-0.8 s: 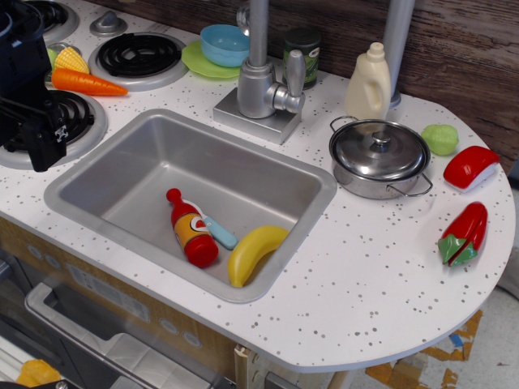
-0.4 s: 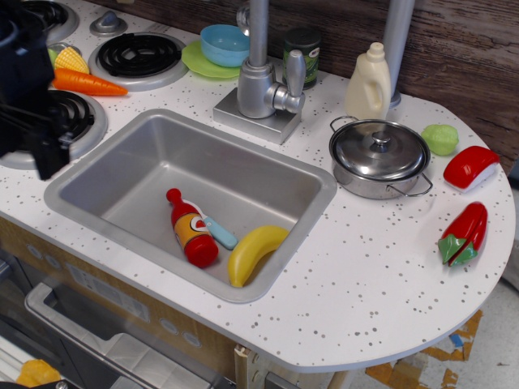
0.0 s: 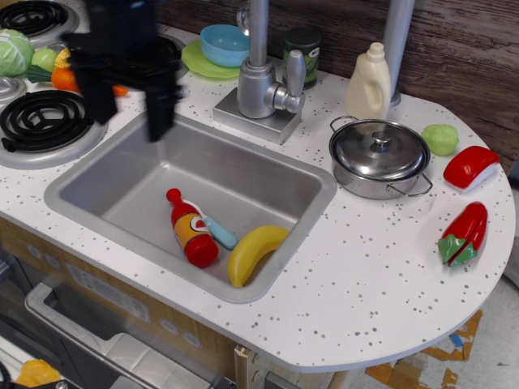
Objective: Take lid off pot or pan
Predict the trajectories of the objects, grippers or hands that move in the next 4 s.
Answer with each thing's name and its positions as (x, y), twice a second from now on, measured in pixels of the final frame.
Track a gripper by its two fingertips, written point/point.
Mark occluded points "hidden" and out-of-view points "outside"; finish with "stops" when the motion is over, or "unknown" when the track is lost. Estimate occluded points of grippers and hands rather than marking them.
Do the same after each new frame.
steel pot lid: (379, 149) (379, 149) (379, 149) (379, 149) (382, 150) (384, 151) (380, 139) (384, 125) (364, 179)
black robot gripper: (102, 122)/(156, 139) (220, 78)/(282, 94) (283, 94)/(341, 111) (347, 111)/(400, 127) (364, 128)/(403, 141) (372, 143)/(393, 151) (375, 128)/(391, 136) (379, 113)/(399, 122) (354, 166)/(377, 177)

